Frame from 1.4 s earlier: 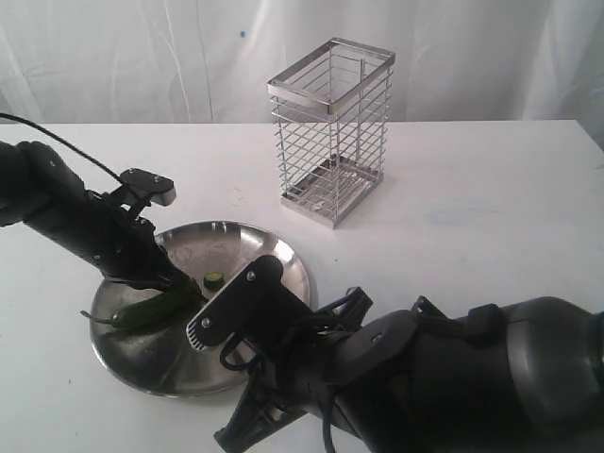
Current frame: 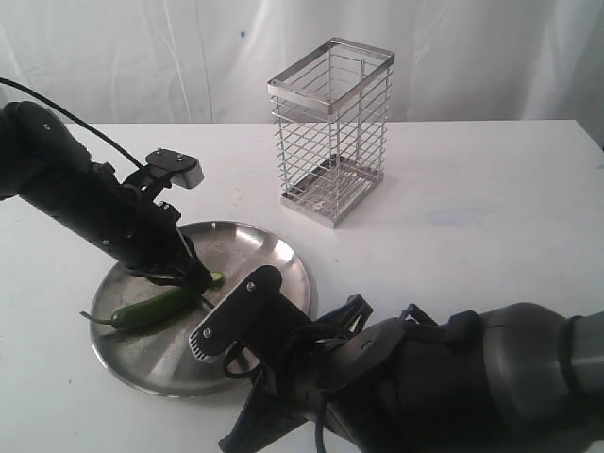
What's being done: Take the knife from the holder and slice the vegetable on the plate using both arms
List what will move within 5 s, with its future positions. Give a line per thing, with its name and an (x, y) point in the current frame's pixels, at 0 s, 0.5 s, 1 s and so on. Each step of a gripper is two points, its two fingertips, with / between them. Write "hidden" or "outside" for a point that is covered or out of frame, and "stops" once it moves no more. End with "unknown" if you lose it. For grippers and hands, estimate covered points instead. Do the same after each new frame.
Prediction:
black knife: (249, 340) (249, 340) (255, 332) hidden hidden hidden hidden hidden (236, 307) (233, 307) (228, 321)
green cucumber: (155, 308) (156, 306) (162, 302) (161, 300) (156, 300) (148, 302) (144, 303) stops
cucumber slice: (214, 280) (214, 280) (216, 279) (220, 276) (223, 274) hidden hidden hidden hidden hidden (231, 268)
cucumber slice: hidden hidden hidden hidden hidden hidden hidden hidden (196, 266) (207, 265) (210, 264)
robot's left gripper: (210, 282)/(212, 283) (208, 304)/(211, 305) (202, 270)/(205, 271) (187, 272)/(189, 274) (187, 272)/(190, 273) (187, 270)/(189, 272) (186, 279)/(188, 281) (196, 272)/(198, 274) (194, 252)/(196, 253) (166, 210)/(169, 211) (105, 234)/(109, 234)
robot's right gripper: (262, 377)/(276, 360) (262, 377)/(276, 360) (269, 372)/(283, 356) (273, 369)/(287, 352) (238, 351)/(252, 336) (236, 356)/(250, 340) (237, 355)/(251, 339) (237, 355)/(251, 339) (248, 347)/(261, 332) (248, 333)/(262, 318) (241, 365)/(256, 351)

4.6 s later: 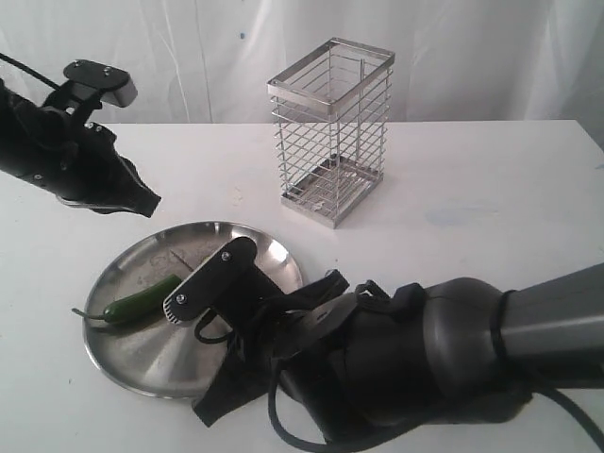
black knife: (232, 308) (227, 324) stops
robot's left gripper: (156, 204)/(159, 205) (95, 240)/(98, 240) (24, 213)/(57, 221) outside outside outside outside outside outside outside outside
robot's right gripper: (242, 342)/(257, 327) (235, 374)/(256, 353) (221, 321)/(267, 285) (274, 297)/(274, 297) (307, 237)/(307, 237) (337, 230)/(337, 230) (582, 262)/(583, 262) (597, 331)/(598, 331) (593, 352)/(593, 352) stops

